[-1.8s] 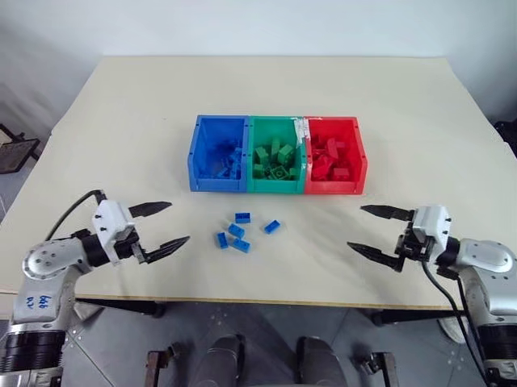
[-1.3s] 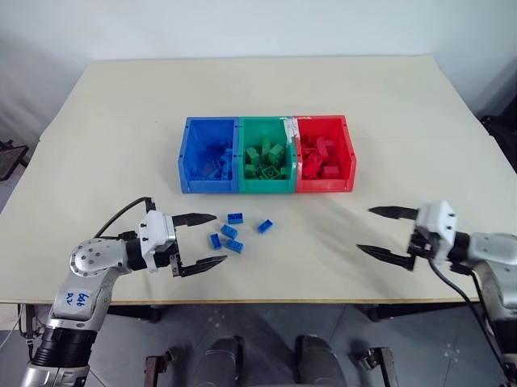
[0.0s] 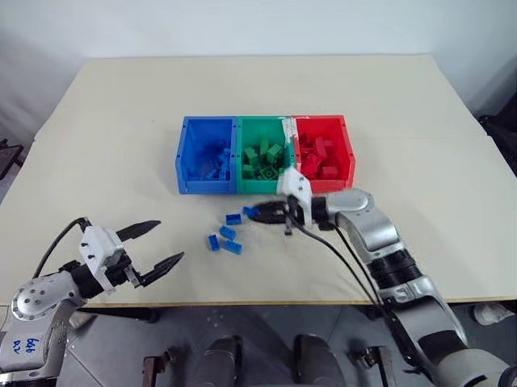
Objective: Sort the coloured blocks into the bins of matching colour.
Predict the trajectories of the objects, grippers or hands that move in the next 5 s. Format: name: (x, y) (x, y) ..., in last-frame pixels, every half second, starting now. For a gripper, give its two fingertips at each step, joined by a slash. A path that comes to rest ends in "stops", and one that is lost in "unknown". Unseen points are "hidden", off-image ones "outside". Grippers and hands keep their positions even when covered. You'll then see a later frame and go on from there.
blue toy brick: (251, 212) (203, 149) (200, 157) (209, 158) (213, 158) (216, 158) (217, 158) (217, 158) (218, 158) (216, 158) (213, 159)
blue toy brick: (233, 219) (229, 220) (223, 221) (230, 220) (234, 220) (236, 219) (236, 219) (236, 217) (228, 188) (212, 157) (211, 172)
left gripper: (161, 222)/(184, 252) (146, 213)/(174, 240) (144, 210)/(172, 237) (137, 223)/(164, 250) (147, 218)/(169, 247) (196, 202)/(209, 235) (235, 198)/(245, 228) (241, 205)/(248, 223) (230, 183)/(236, 192) (210, 136)/(224, 149) (208, 146)/(223, 170)
right gripper: (252, 207)/(250, 218) (206, 148)/(201, 155) (228, 134)/(212, 160) (284, 176)/(270, 212) (327, 207)/(317, 247) (350, 220)/(340, 261) (353, 221)/(339, 263) (354, 219)/(340, 262) (357, 206)/(339, 246) (361, 182)/(337, 219) (356, 180)/(334, 219)

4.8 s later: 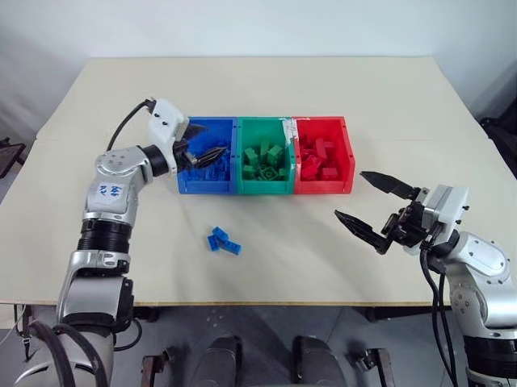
blue toy brick: (231, 248) (233, 247) (234, 247) (233, 247) (237, 241) (240, 202) (210, 126) (215, 137) (220, 149) (214, 150) (212, 150)
left gripper: (208, 128)/(227, 148) (208, 173)/(217, 202) (208, 218)/(208, 257) (231, 225)/(226, 258) (243, 234)/(240, 246) (242, 197)/(242, 206) (201, 130)/(208, 138) (159, 173)/(173, 193) (116, 216)/(137, 248) (208, 189)/(211, 229) (225, 214)/(221, 232)
right gripper: (359, 173)/(334, 210) (351, 192)/(334, 232) (343, 211)/(334, 254) (349, 223)/(339, 266) (356, 226)/(341, 267) (367, 208)/(347, 247) (374, 190)/(349, 225) (344, 206)/(331, 245) (313, 221)/(313, 264) (326, 229)/(324, 271) (338, 236)/(331, 279)

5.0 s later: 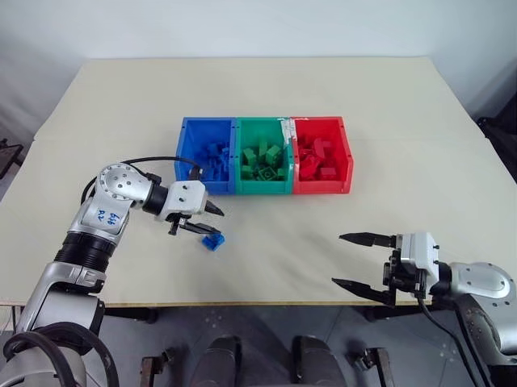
blue toy brick: (217, 236) (218, 236) (219, 235) (221, 233) (225, 231) (226, 232) (227, 233) (227, 233) (225, 202) (218, 161) (213, 161)
left gripper: (225, 214)/(221, 232) (220, 224)/(215, 234) (218, 224)/(213, 234) (220, 224)/(216, 235) (224, 224)/(221, 237) (225, 223)/(222, 238) (227, 221)/(223, 240) (233, 221)/(229, 237) (225, 197)/(226, 207) (212, 147)/(220, 157) (175, 150)/(191, 165)
right gripper: (338, 236)/(331, 279) (338, 234)/(330, 277) (338, 230)/(330, 273) (338, 229)/(329, 271) (337, 229)/(329, 270) (335, 229)/(327, 271) (334, 230)/(326, 271) (333, 231)/(325, 272) (338, 223)/(326, 262) (349, 197)/(328, 233) (346, 185)/(325, 223)

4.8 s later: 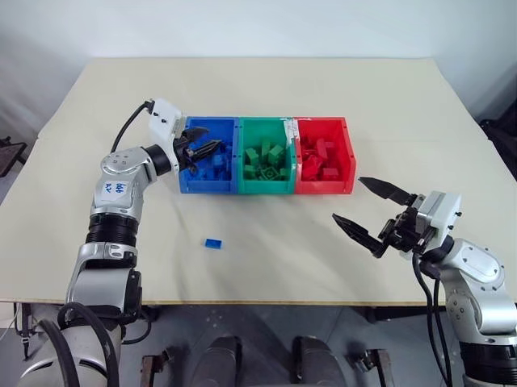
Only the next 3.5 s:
blue toy brick: (213, 244) (209, 246) (211, 245) (213, 244) (211, 245) (212, 214) (213, 148) (211, 150)
left gripper: (209, 131)/(221, 141) (123, 178)/(146, 202) (154, 204)/(168, 238) (201, 220)/(203, 258) (217, 234)/(214, 259) (215, 210)/(217, 220) (209, 143)/(221, 152) (158, 171)/(179, 190)
right gripper: (358, 178)/(332, 214) (328, 194)/(315, 236) (326, 216)/(320, 258) (331, 233)/(327, 276) (334, 238)/(328, 281) (337, 221)/(324, 261) (342, 190)/(318, 227) (338, 197)/(319, 233)

